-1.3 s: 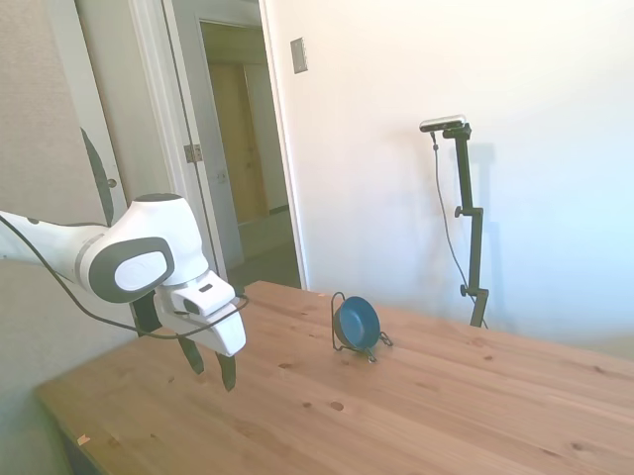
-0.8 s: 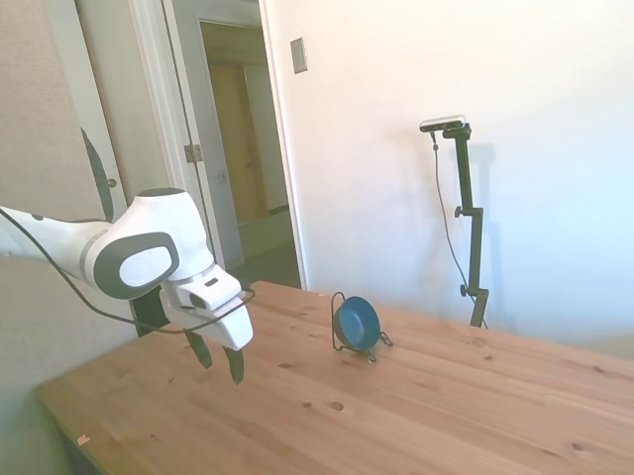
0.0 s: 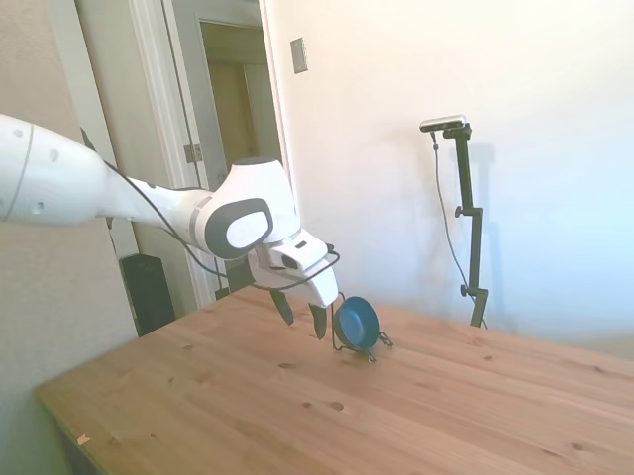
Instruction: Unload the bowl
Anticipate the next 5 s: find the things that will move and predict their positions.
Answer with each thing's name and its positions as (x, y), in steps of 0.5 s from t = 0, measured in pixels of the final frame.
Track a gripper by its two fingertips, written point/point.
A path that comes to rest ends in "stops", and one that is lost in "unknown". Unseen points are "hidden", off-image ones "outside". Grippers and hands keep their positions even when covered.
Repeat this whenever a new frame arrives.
gripper: (320, 334)/(292, 321) (355, 318)/(323, 311) (364, 319)/(330, 314) (361, 316)/(326, 310) (357, 322)/(322, 315) (362, 322)/(327, 319) (360, 327)/(325, 327) (352, 326)/(326, 326) (342, 325)/(330, 325) (334, 319)/(333, 319) (332, 306)/(332, 306)

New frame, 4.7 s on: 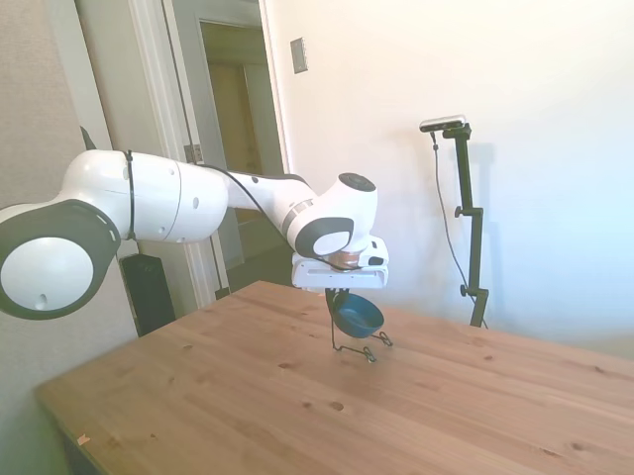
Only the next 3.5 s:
blue bowl: (358, 316) (352, 311) (323, 329) (312, 351) (300, 374) (298, 381) stops
gripper: (333, 312)/(333, 312) (328, 305)/(328, 305) (300, 319)/(300, 319) (267, 359)/(267, 359) (271, 373)/(271, 373) (271, 378)/(271, 378) (275, 379)/(266, 379) (292, 366)/(267, 364)

